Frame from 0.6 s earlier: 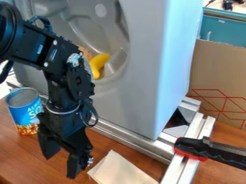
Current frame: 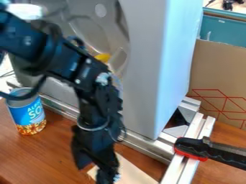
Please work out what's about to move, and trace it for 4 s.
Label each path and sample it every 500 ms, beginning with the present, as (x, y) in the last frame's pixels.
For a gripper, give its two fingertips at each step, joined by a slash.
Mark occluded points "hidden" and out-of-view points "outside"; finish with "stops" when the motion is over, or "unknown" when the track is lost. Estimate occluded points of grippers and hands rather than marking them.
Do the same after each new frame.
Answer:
beige folded cloth: (123, 178) (123, 178) (123, 178) (112, 168) (93, 152) (76, 143) (68, 148) (67, 149) (65, 151)
black robot gripper: (80, 169)/(104, 183) (93, 172)/(116, 183) (105, 175)/(128, 183) (99, 166)/(121, 179) (82, 150)/(100, 167) (65, 141)/(81, 156) (55, 144)/(71, 159) (49, 143)/(64, 158) (42, 141)/(57, 157)

